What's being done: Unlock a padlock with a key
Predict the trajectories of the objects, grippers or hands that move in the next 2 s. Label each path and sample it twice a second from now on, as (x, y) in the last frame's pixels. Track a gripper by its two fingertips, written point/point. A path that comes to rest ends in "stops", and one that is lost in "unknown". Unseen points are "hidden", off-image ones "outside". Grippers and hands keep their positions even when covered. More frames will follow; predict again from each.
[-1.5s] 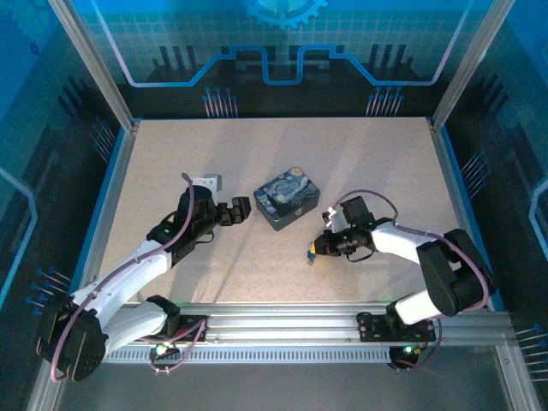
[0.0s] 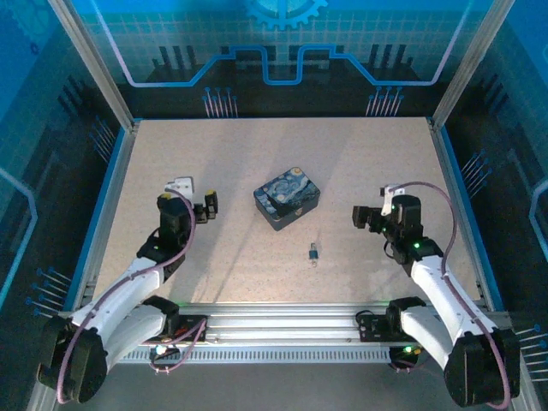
robot's right gripper: (363, 206)/(394, 209) (366, 200)/(396, 202) (355, 198)/(383, 196) (355, 191)/(383, 188) (355, 191)/(383, 188)

